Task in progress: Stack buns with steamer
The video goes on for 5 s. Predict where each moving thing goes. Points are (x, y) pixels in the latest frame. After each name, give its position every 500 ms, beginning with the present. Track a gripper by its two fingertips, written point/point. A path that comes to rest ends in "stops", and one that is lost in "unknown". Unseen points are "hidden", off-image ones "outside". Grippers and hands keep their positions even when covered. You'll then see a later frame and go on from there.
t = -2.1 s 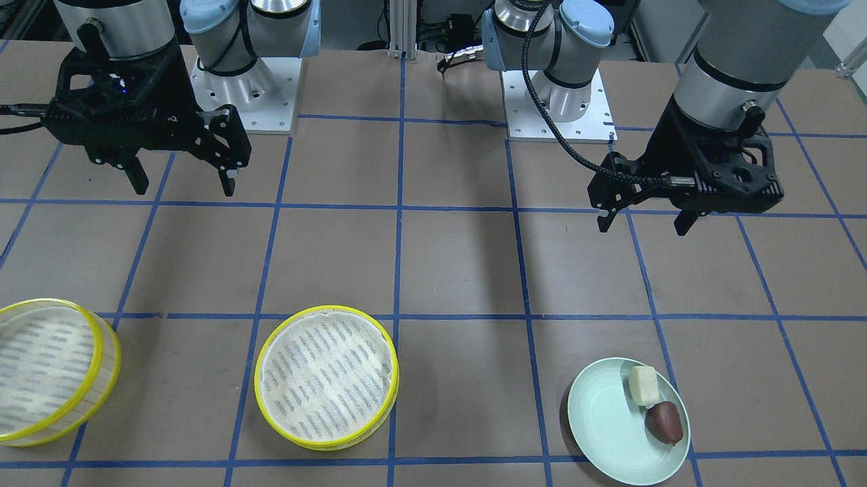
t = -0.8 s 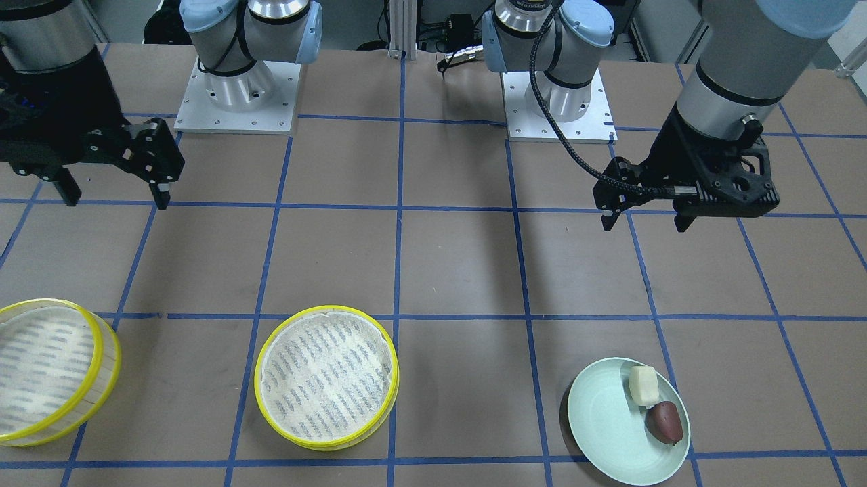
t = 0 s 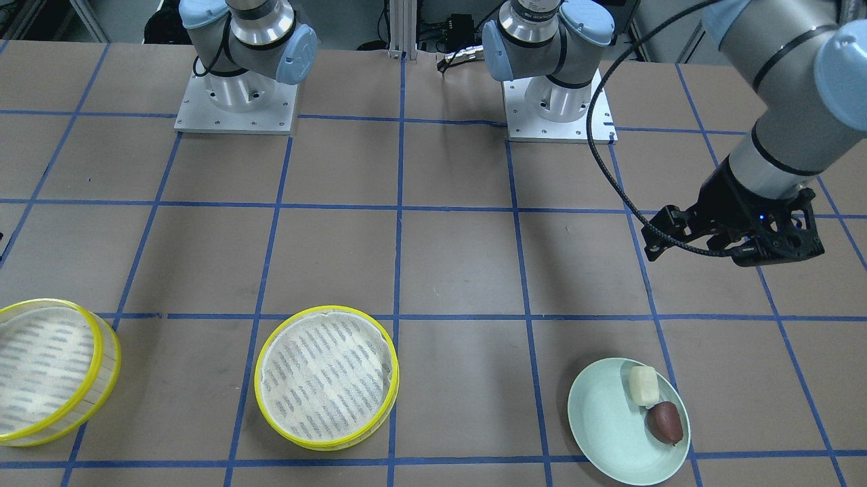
white bun: (643, 386) (643, 386) (643, 386) (643, 386) (643, 386) (634, 391) (625, 395) (520, 403) (416, 398) (362, 380) (348, 377)
yellow-rimmed steamer tray: (41, 372) (41, 372) (41, 372) (41, 372) (41, 371) (41, 362) (42, 352) (63, 345) (89, 340) (112, 338) (128, 336)
robot's left gripper: (706, 257)/(649, 263) (702, 341)/(648, 343) (681, 377)/(632, 378) (670, 384)/(628, 385) (669, 381)/(629, 382) (644, 379)/(637, 379) (635, 386)/(629, 387) (528, 406)/(525, 408) (398, 388)/(395, 389) (362, 373)/(350, 376) (376, 360)/(332, 374)
robot's right gripper: outside outside outside outside outside outside outside outside (11, 337)/(4, 337) (40, 331)/(34, 331) (50, 328)/(44, 328)

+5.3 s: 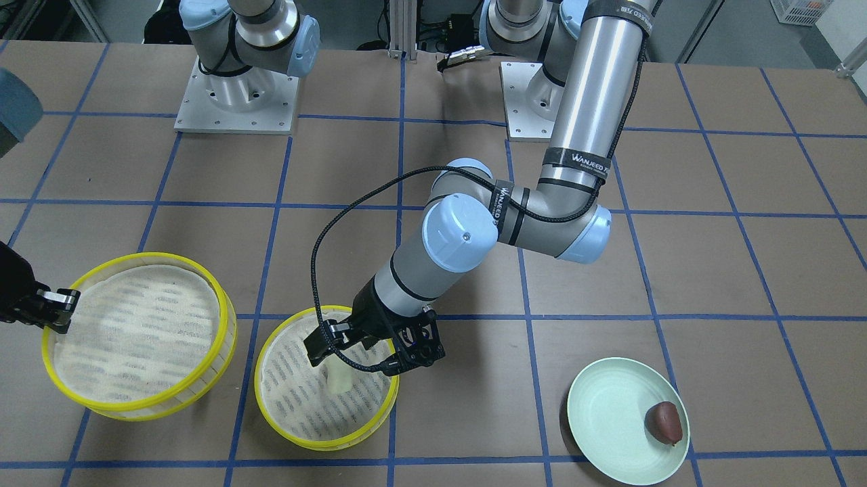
brown bun: (664, 422) (664, 422) (664, 422) (664, 422) (664, 422) (664, 422) (663, 423) (664, 424) (669, 427) (603, 413) (524, 397)
yellow-rimmed steamer tray: (140, 335) (195, 339) (250, 343) (282, 356) (303, 365) (308, 366) (311, 367) (314, 367) stops
robot's left gripper: (363, 348)/(315, 363) (453, 374)/(402, 383) (626, 386)/(569, 384) (698, 416)/(638, 407) (701, 436)/(645, 424) (688, 436)/(640, 425) (684, 434)/(642, 426) (668, 426)/(638, 422) (665, 427)/(655, 426) (644, 429)/(636, 430) (551, 415)/(547, 417)
robot's right gripper: (66, 327)/(59, 327) (91, 324)/(85, 323) (180, 323)/(174, 322) (222, 338)/(216, 337) (238, 342)/(233, 340) (244, 340)/(239, 339) (246, 344)/(241, 343) (251, 345)/(246, 344) stops

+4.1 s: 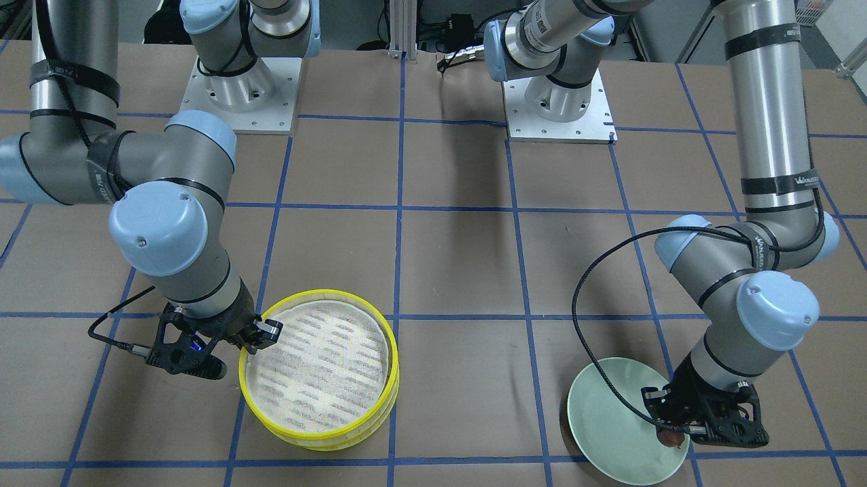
brown bun: (669, 427) (591, 411) (513, 394) (447, 380) (396, 368) (345, 356) (312, 344) (311, 331) stops
robot's left gripper: (666, 428)/(657, 427) (633, 429)/(628, 430) (533, 410)/(528, 412) (420, 379)/(416, 382) (361, 358)/(355, 361) (361, 341)/(329, 358) (371, 335)/(326, 353) (472, 343)/(421, 346) (638, 287)/(580, 290) (712, 222)/(649, 230) (675, 212)/(610, 215)
robot's right gripper: (255, 346)/(250, 345) (256, 347)/(250, 346) (257, 346)/(251, 345) (263, 349)/(242, 344) (264, 348)/(212, 338) (249, 266)/(184, 256) (246, 205)/(176, 199) (239, 191)/(166, 187) (241, 195)/(169, 192) (247, 195)/(175, 194) (248, 197)/(177, 196)

